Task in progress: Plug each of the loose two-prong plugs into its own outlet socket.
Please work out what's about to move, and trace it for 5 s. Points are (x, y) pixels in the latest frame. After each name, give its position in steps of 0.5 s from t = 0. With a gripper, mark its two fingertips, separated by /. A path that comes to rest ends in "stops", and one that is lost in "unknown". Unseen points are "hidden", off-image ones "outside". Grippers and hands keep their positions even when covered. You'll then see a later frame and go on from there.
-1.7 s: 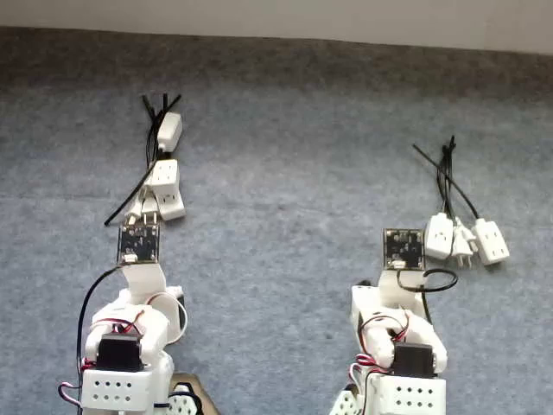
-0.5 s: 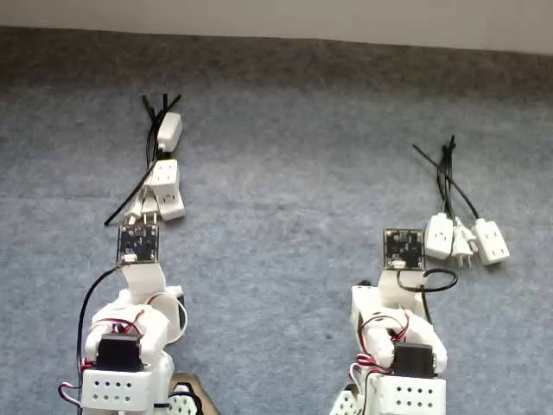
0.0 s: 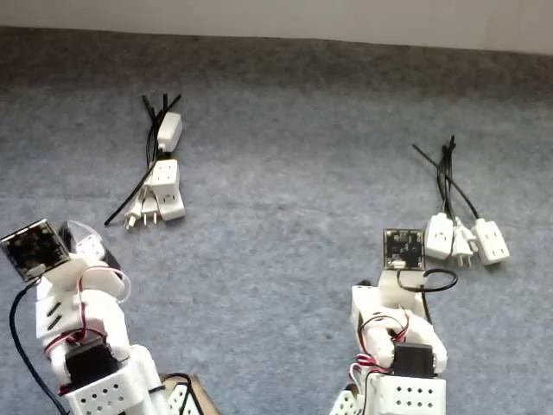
left gripper: (63, 226)/(70, 221) (77, 201)/(103, 198) (91, 176)/(136, 176) (70, 153)/(118, 156) (106, 163)/(145, 162) (130, 169)/(166, 162) (141, 174)/(175, 166) (141, 180)/(174, 172) (135, 184)/(167, 176) (139, 181)/(166, 174) (142, 178)/(165, 173)
right gripper: (365, 281)/(372, 282) (365, 281)/(372, 282) (365, 281)/(372, 282) (368, 282)/(376, 283) (382, 285)/(390, 286) stops

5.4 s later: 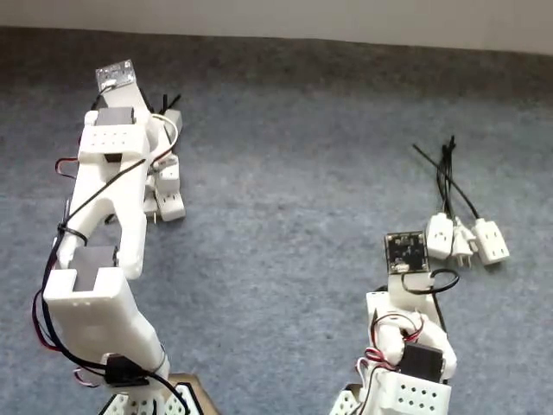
white outlet socket with black cord: (167, 176) (184, 173) (185, 173) (188, 175) (189, 173) hidden hidden hidden (308, 231) (301, 227) (290, 221)
white outlet socket with black cord: (170, 128) (170, 128) hidden (171, 128) hidden hidden hidden hidden (263, 169) stops
left gripper: (144, 176)/(164, 171) (150, 177)/(175, 171) (165, 176)/(191, 170) (170, 183)/(197, 176) (176, 180)/(198, 173) (235, 192)/(255, 192) (293, 208)/(312, 215) (295, 214)/(316, 222) (296, 221)/(319, 228) (281, 207)/(306, 215) (255, 180)/(283, 188)

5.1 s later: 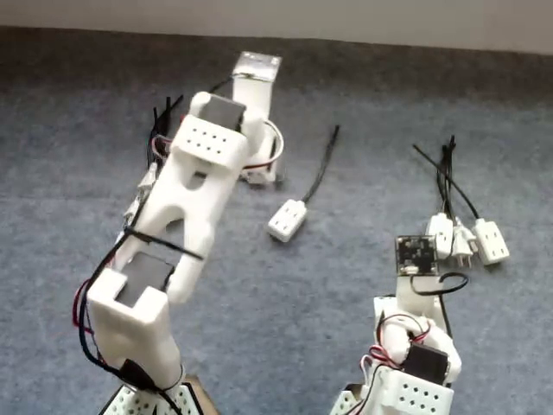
white outlet socket with black cord: (439, 236) (439, 236) (439, 236) (438, 235) (436, 234) (434, 233) (427, 230) (426, 227) (426, 225) stops
white two-prong plug with black cord: (461, 246) (461, 246) (461, 246) (460, 245) (458, 243) (457, 242) (454, 238) stops
white two-prong plug with black cord: (467, 235) (467, 235) (467, 235) hidden hidden hidden hidden hidden hidden (454, 215) (454, 215)
left gripper: (250, 175)/(278, 182) (235, 211)/(261, 218) (233, 219)/(261, 226) (232, 216)/(261, 223) (230, 213)/(262, 220) stops
right gripper: (390, 295)/(397, 296) (429, 279)/(441, 282) (448, 272)/(467, 277) (450, 263)/(473, 269) (449, 254)/(475, 260) (449, 245)/(477, 251) (444, 239)/(472, 245) (443, 238)/(469, 243) (443, 238)/(467, 242) (442, 237)/(466, 241) (442, 237)/(462, 241)

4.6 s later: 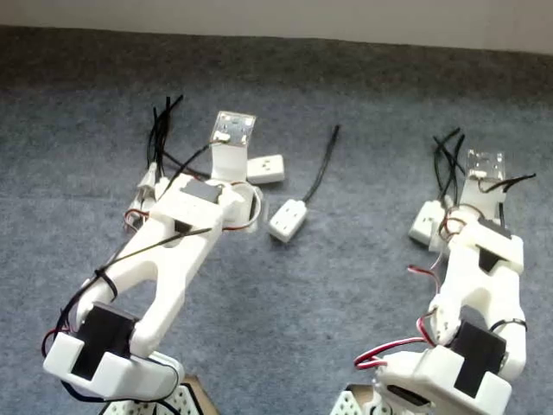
white two-prong plug with black cord: (452, 235) (451, 235) (449, 233) (446, 231) (444, 229) (399, 224) (363, 235) (332, 257) (324, 264) (323, 266) (324, 258)
left gripper: (228, 209)/(264, 216) (228, 209)/(264, 216) (235, 207)/(271, 214) (243, 204)/(279, 211) (250, 201)/(287, 208) (224, 186)/(263, 187) (236, 187)/(274, 188) (275, 200)/(310, 204) (292, 205)/(327, 210) (301, 208)/(337, 214) (302, 207)/(335, 214)
right gripper: (442, 237)/(466, 241) (442, 237)/(461, 240) (440, 235)/(458, 238) (437, 232)/(456, 235) (435, 230)/(454, 233) (391, 228)/(409, 225) (355, 240)/(373, 235) (324, 263)/(341, 255) (316, 269)/(334, 260) (314, 271)/(333, 262) (310, 266)/(329, 258)

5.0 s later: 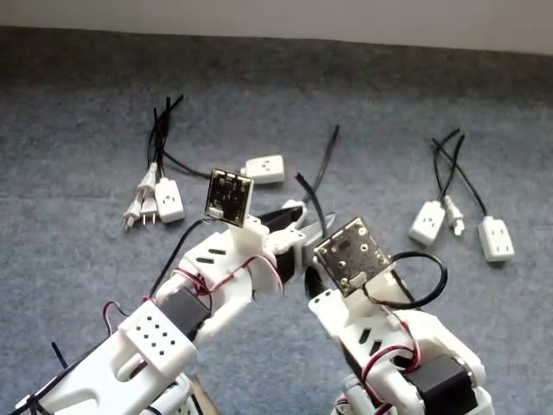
white two-prong plug with black cord: (324, 258) (320, 236) (311, 227) (301, 222) (293, 217) (291, 216) (289, 215) stops
left gripper: (302, 207)/(335, 214) (260, 199)/(293, 199) (232, 197)/(265, 194) (208, 197)/(240, 191) (189, 197)/(220, 188) (191, 198)/(221, 188) (192, 198)/(222, 188) (193, 198)/(223, 188) (193, 198)/(223, 188) (193, 198)/(223, 188) (202, 204)/(232, 197)
right gripper: (310, 266)/(329, 258) (309, 237)/(329, 232) (301, 227)/(320, 222) (290, 222)/(310, 216) (280, 218)/(301, 213) (279, 220)/(299, 214) (277, 220)/(297, 213) stops

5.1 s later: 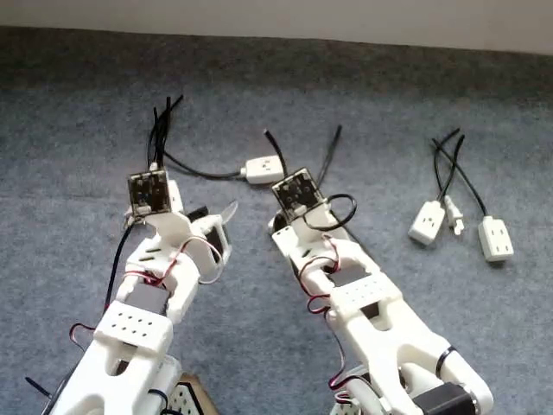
left gripper: (206, 207)/(237, 201) (235, 244)/(268, 253) (240, 231)/(269, 243) (247, 225)/(273, 236) (254, 219)/(277, 230) (243, 216)/(266, 226) (227, 213)/(251, 223) stops

